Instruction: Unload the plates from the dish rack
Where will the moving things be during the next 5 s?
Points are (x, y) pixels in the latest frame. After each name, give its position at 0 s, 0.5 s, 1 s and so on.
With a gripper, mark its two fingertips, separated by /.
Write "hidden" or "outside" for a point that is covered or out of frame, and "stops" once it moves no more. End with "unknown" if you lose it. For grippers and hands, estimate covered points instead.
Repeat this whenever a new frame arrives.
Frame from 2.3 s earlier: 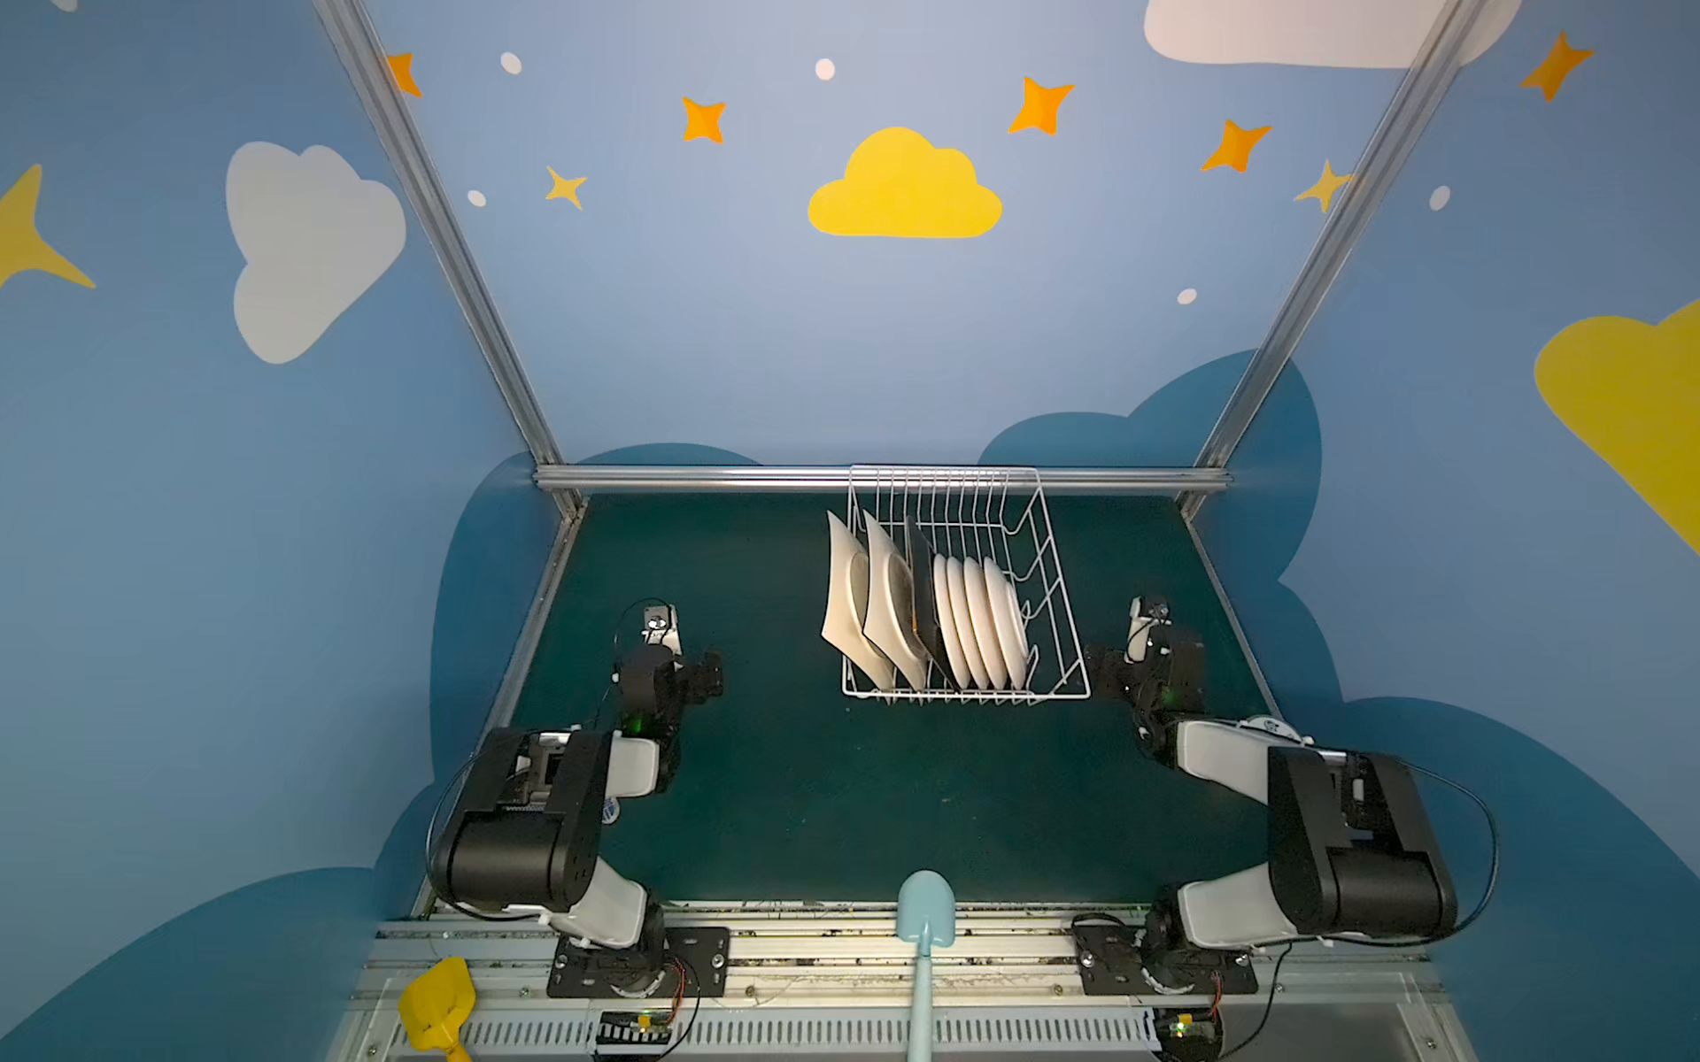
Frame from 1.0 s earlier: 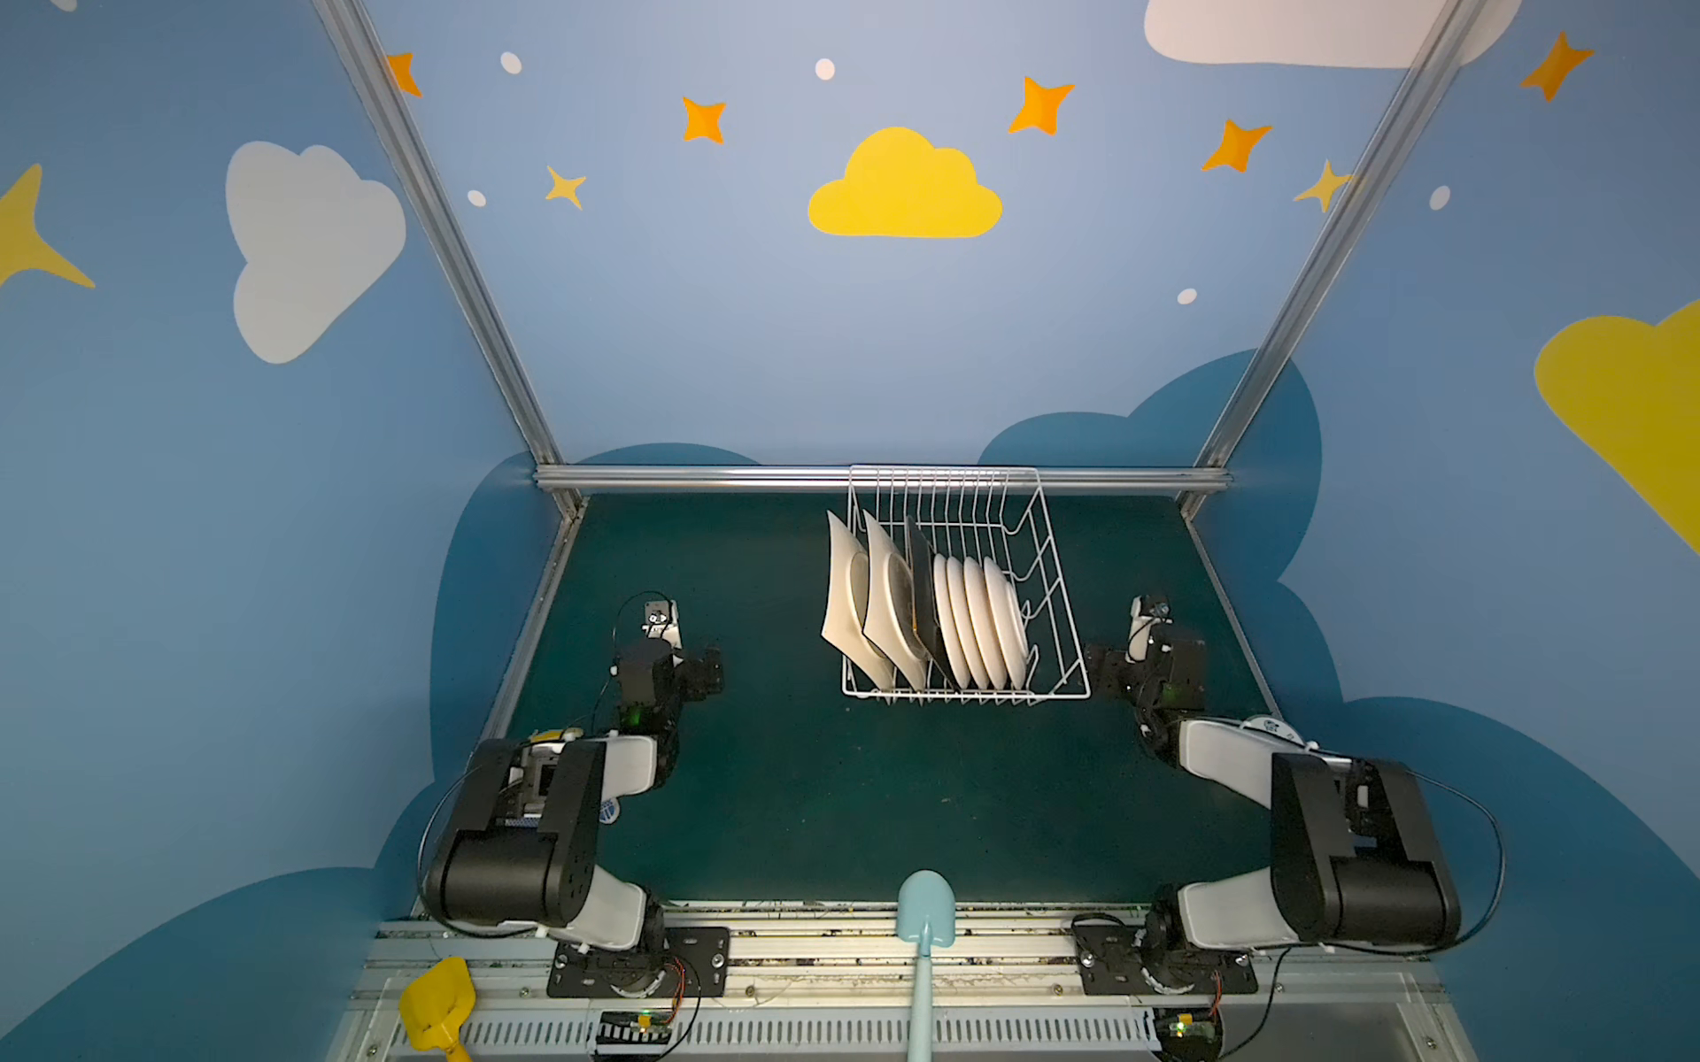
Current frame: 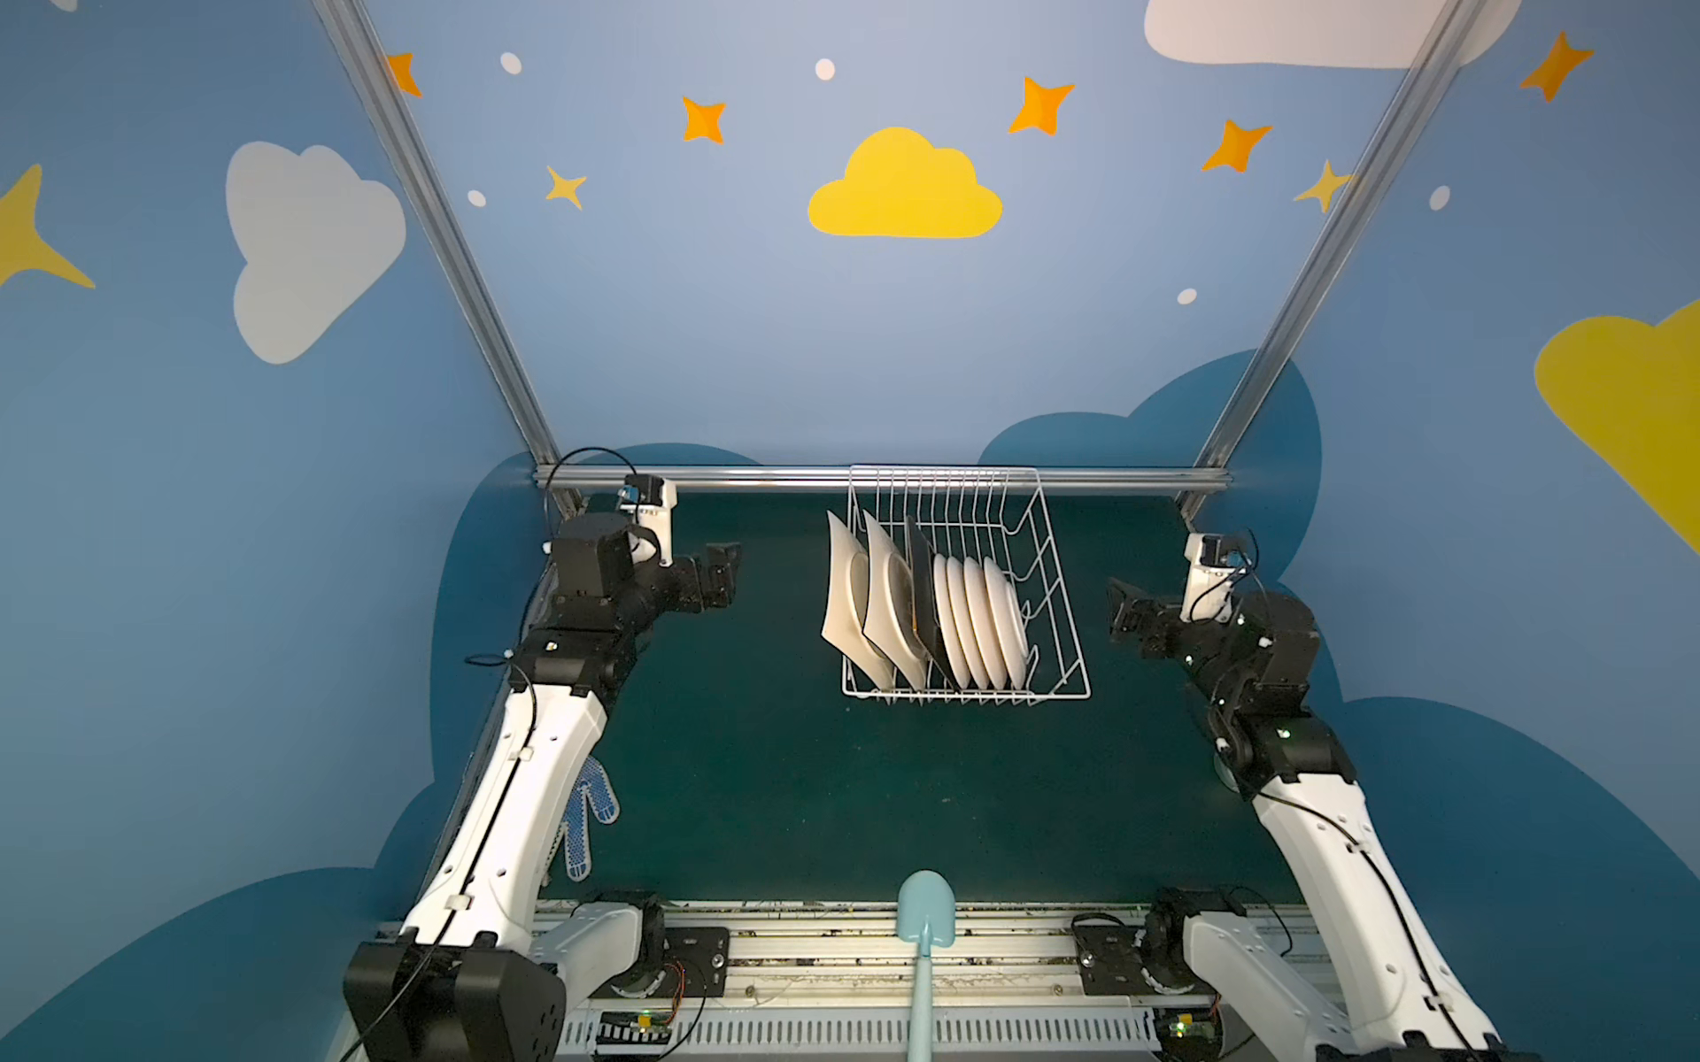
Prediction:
robot's left gripper: (671, 546)/(738, 548) (760, 567)/(821, 574) (793, 591)/(840, 584) (814, 585)/(851, 577) (827, 591)/(856, 585) (832, 595)/(856, 590) (847, 590)/(859, 587) (858, 588)/(863, 586) (856, 590)/(861, 588) (852, 578)/(858, 576) (847, 565)/(852, 563)
robot's right gripper: (1111, 581)/(1180, 581) (1076, 570)/(1131, 561) (1037, 590)/(1086, 576) stops

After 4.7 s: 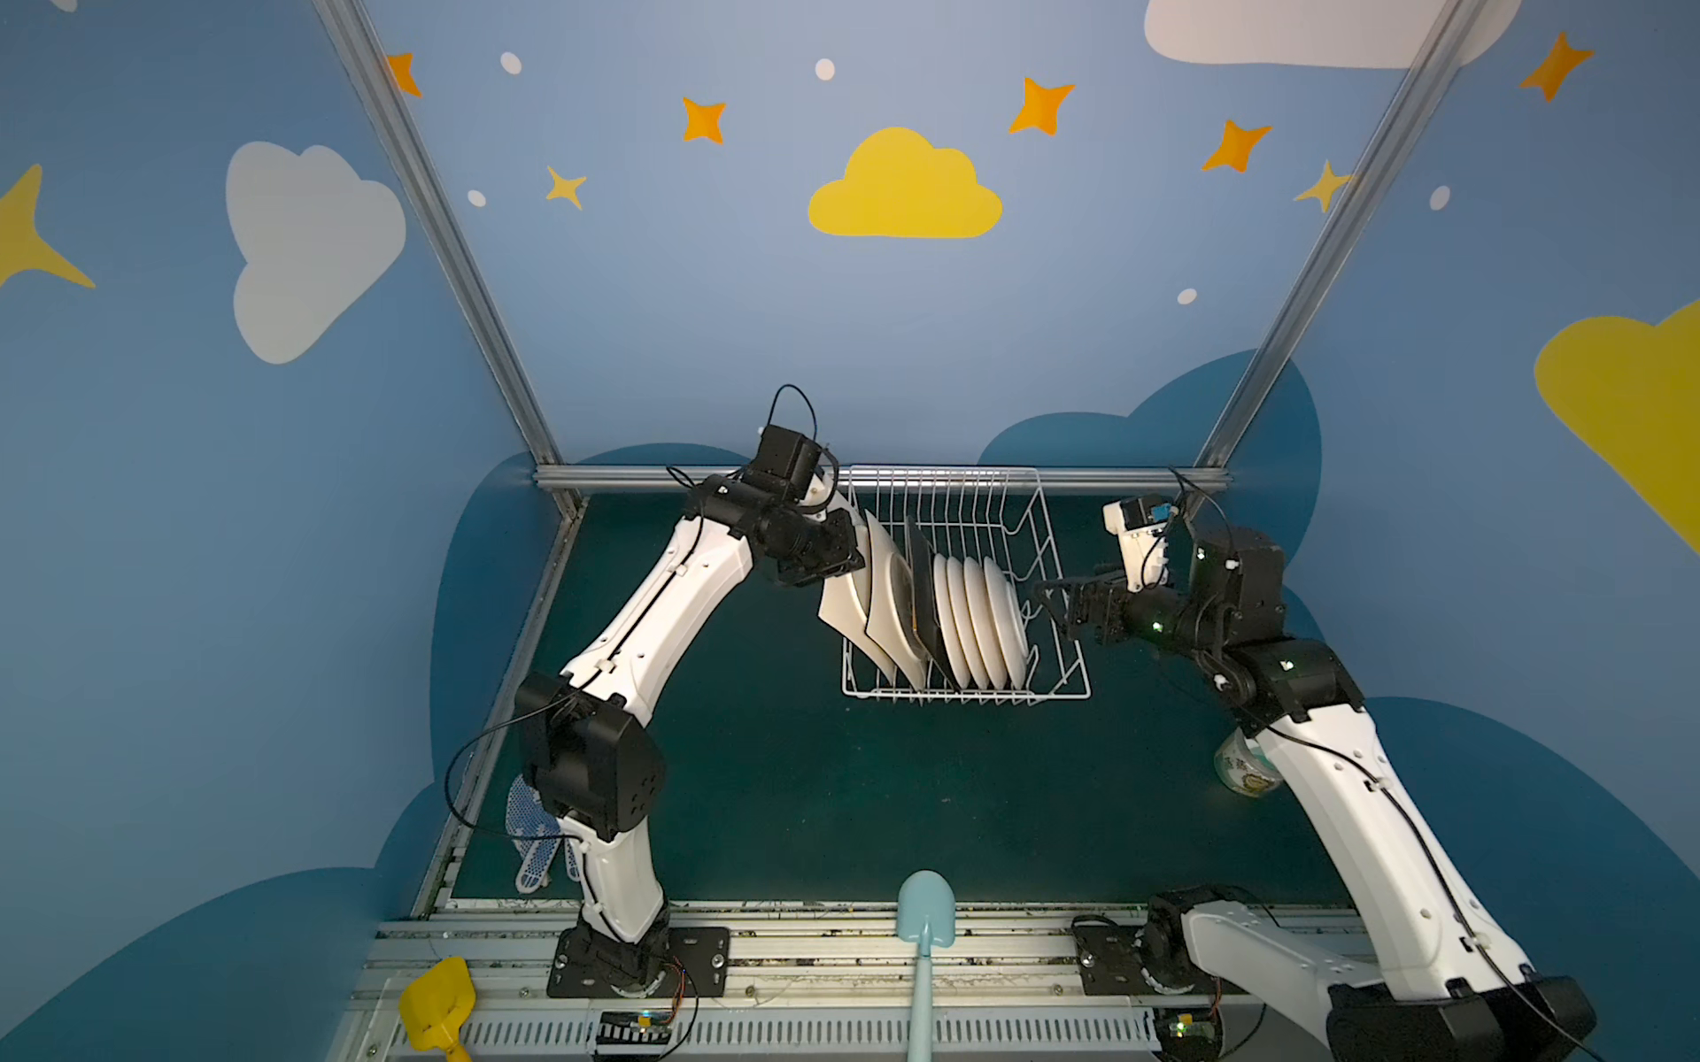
white square plate: (853, 587) (844, 582) (828, 562) (810, 533) (810, 510) (826, 499) (871, 518) stops
robot's left gripper: (853, 563)/(858, 561) (839, 563)/(845, 561) (821, 546)/(827, 544) (795, 520)/(801, 519) (796, 525)/(802, 529) (811, 527)/(815, 532) (853, 543)/(855, 549) (849, 552)/(851, 558) stops
robot's right gripper: (1037, 586)/(1093, 571) (1037, 585)/(1093, 572) (1034, 585)/(1088, 572) (1024, 566)/(1072, 566) (1008, 529)/(1046, 552) (986, 477)/(1016, 509) (934, 475)/(964, 507) (907, 500)/(930, 526) (897, 513)/(913, 533) stops

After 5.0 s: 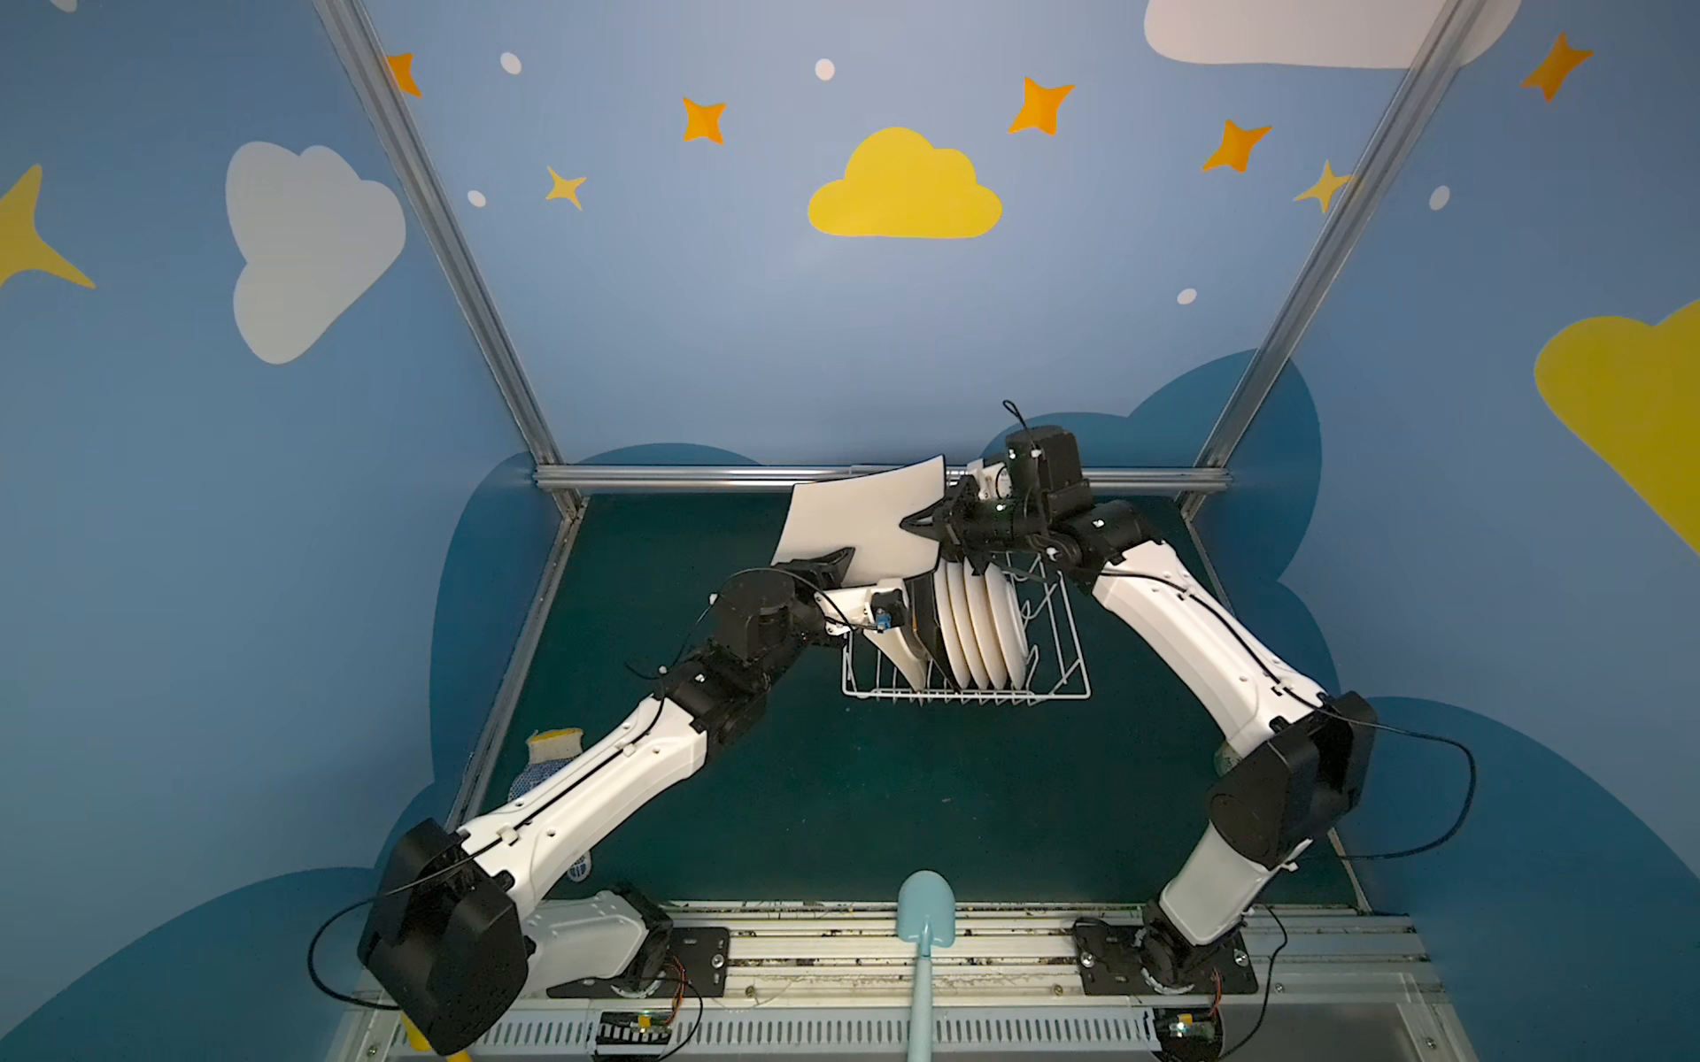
white square plate: (863, 526) (869, 523) (911, 486) (935, 486) (943, 512) (927, 499) (919, 502) (911, 505) stops
robot's left gripper: (848, 546)/(856, 566) (839, 513)/(873, 577) (805, 527)/(858, 591) (740, 491)/(808, 523) (769, 513)/(809, 496) (824, 515)/(847, 484) (855, 533)/(875, 504) (869, 536)/(880, 517) (867, 529)/(870, 524) stops
robot's right gripper: (903, 522)/(906, 528) (909, 518)/(912, 523) (958, 486)/(960, 491) (983, 487)/(985, 492) (987, 511)/(989, 515) (975, 498)/(977, 502) (960, 505)/(961, 509) (949, 505)/(950, 508) (949, 500)/(949, 503) (950, 497)/(951, 501) (944, 492)/(954, 515)

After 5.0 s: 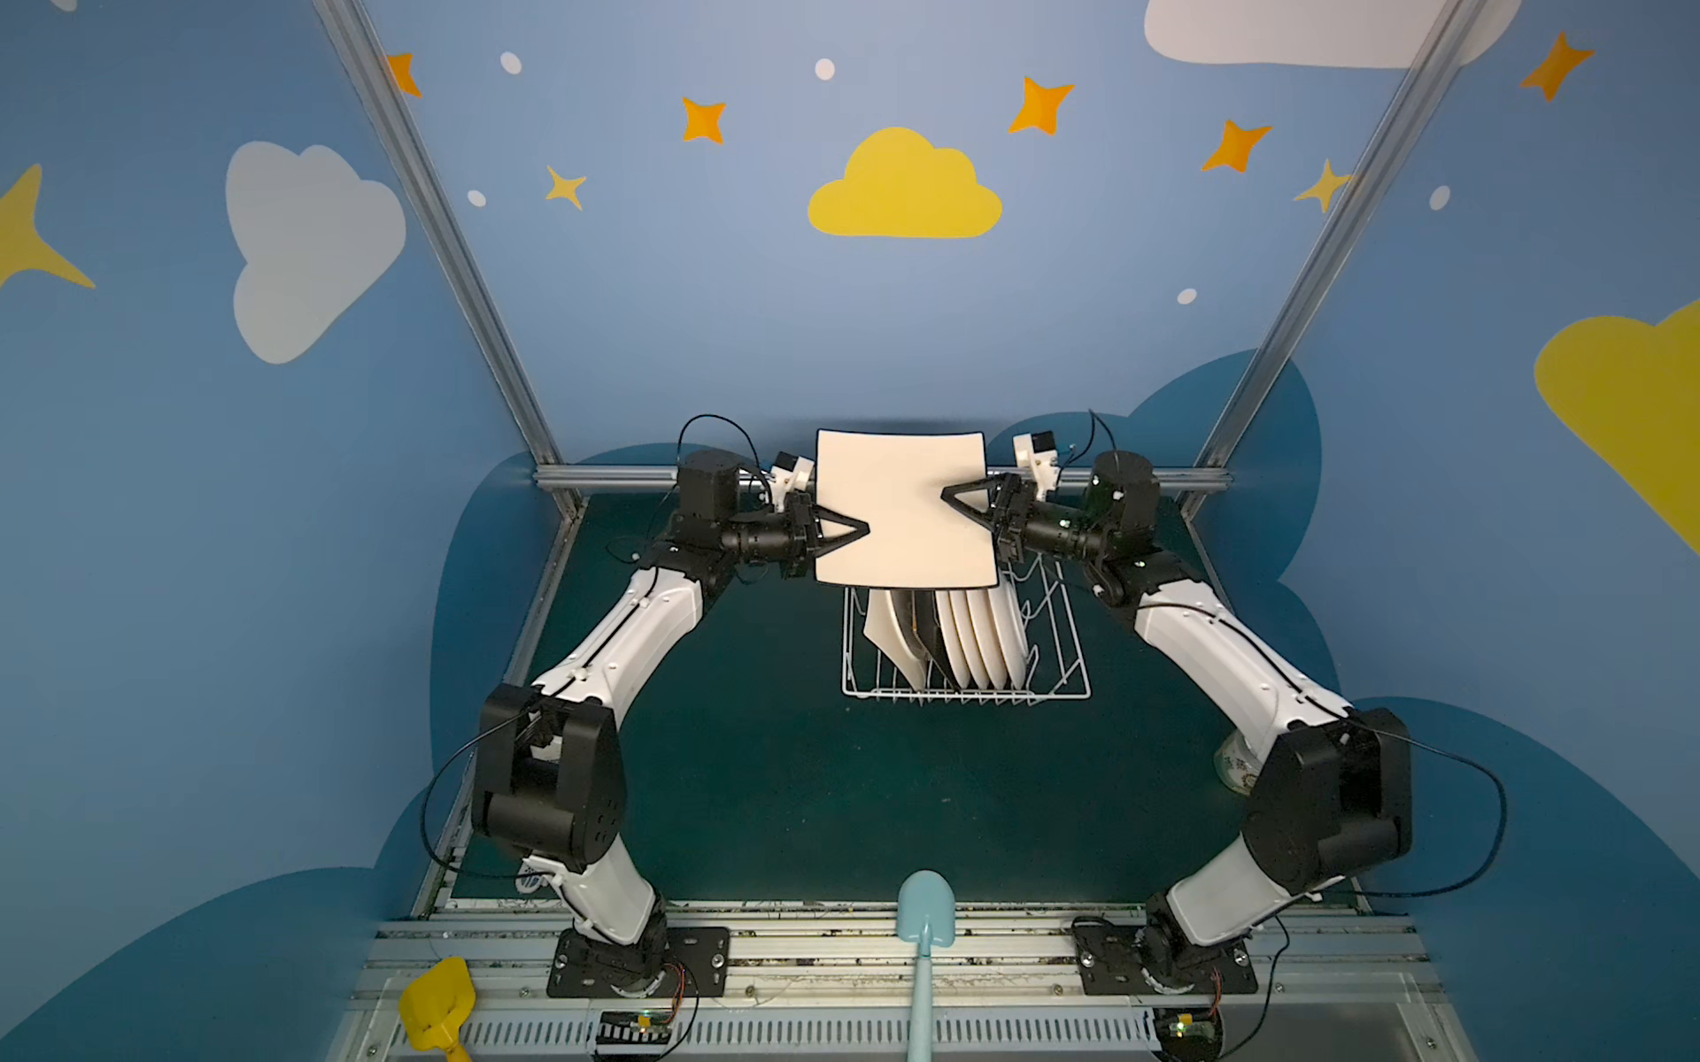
white square plate: (903, 510) (873, 490) (789, 471) (732, 512) (720, 558) (722, 580) (722, 594) (720, 600) stops
robot's left gripper: (863, 530)/(865, 527) (832, 513)/(834, 510) (749, 492)/(751, 490) (688, 532)/(692, 530) (687, 569)/(691, 567) (691, 591)/(694, 589) (691, 603)/(694, 601) (685, 606)/(692, 602) (669, 616)/(683, 608) (654, 618)/(673, 606) (648, 630)/(676, 612)
robot's right gripper: (944, 493)/(954, 515) (959, 506)/(986, 513) (939, 559)/(983, 533) (897, 601)/(941, 553) (891, 609)/(935, 559) (874, 621)/(917, 575) (867, 625)/(911, 579) (869, 623)/(913, 577) (875, 611)/(922, 564) (888, 607)/(935, 557) (900, 604)/(948, 551)

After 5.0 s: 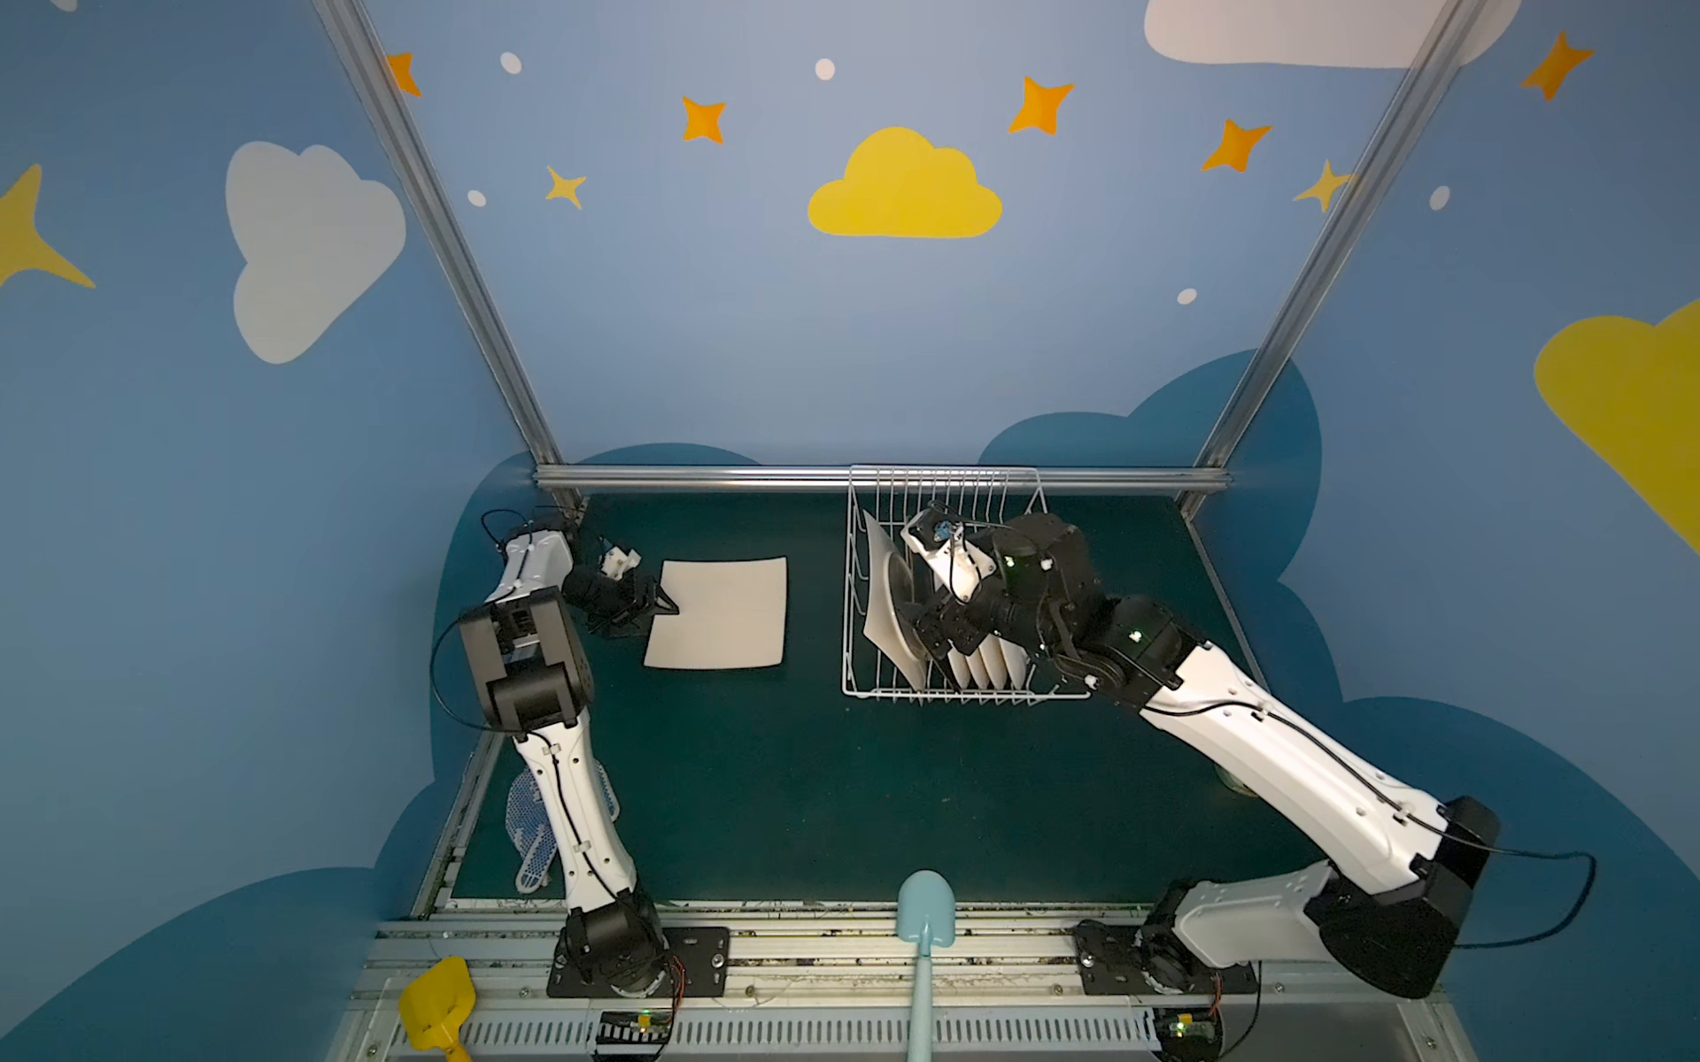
robot's left gripper: (648, 630)/(676, 612) (626, 599)/(669, 571) (642, 515)/(697, 500) (735, 488)/(801, 492) (785, 532)/(850, 538) (811, 575)/(863, 570) (848, 593)/(885, 589) (872, 583)/(902, 580) (883, 591)/(908, 588) stops
robot's right gripper: (900, 604)/(948, 551) (906, 610)/(951, 556) (931, 596)/(979, 551) (952, 595)/(1002, 559) (963, 606)/(1016, 580) (963, 607)/(1017, 583) stops

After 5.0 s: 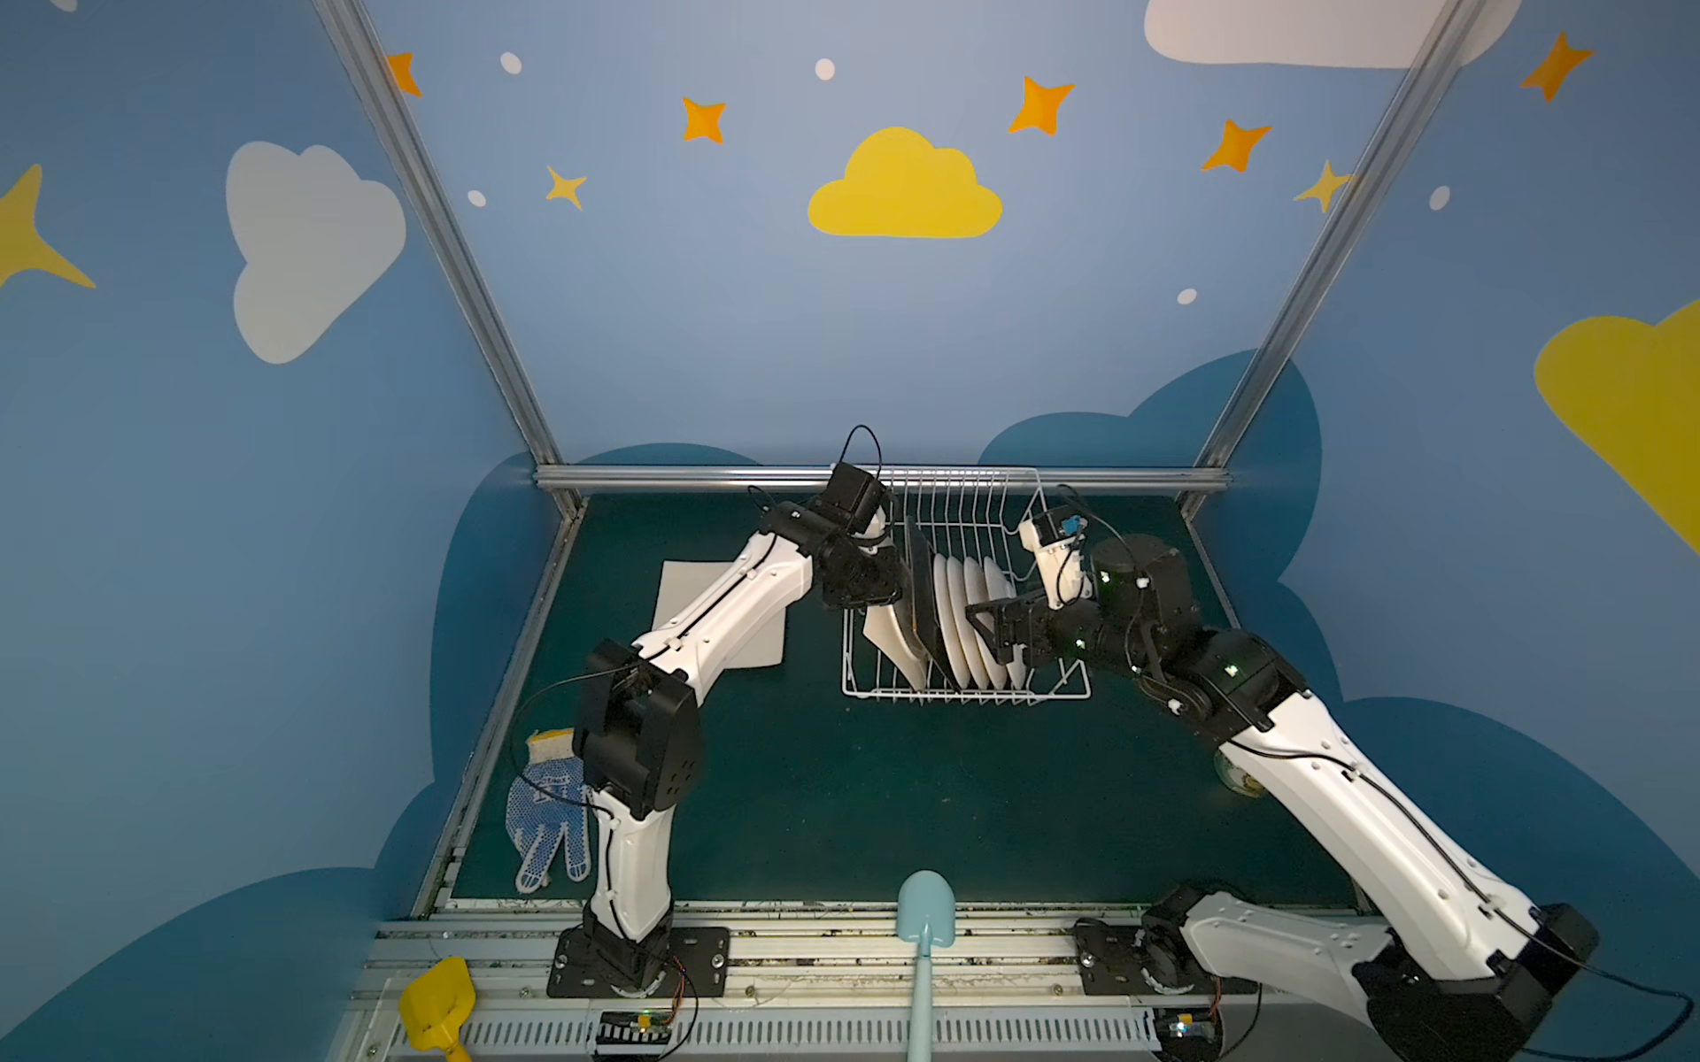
white square plate: (895, 603) (898, 603) (896, 603) (890, 601) (884, 596) (876, 591) (869, 585) (852, 573) (836, 545) (841, 521) (839, 547)
robot's left gripper: (884, 595)/(899, 593) (892, 594)/(898, 593) (891, 593)/(897, 592) (885, 587)/(891, 585) (878, 580)/(883, 578) (866, 580)/(871, 578) (858, 570)/(863, 568) (838, 565)/(843, 563) (823, 538)/(828, 538) (824, 543)/(829, 547) (828, 558)/(832, 564)
robot's right gripper: (970, 611)/(1026, 590) (969, 611)/(1026, 591) (969, 611)/(1026, 591) (970, 606)/(1028, 588) (970, 603)/(1027, 586) (969, 601)/(1026, 585) (964, 602)/(1020, 585) (962, 602)/(1018, 586) (961, 594)/(1017, 580) (965, 544)/(1015, 549) (976, 512)/(1010, 543)

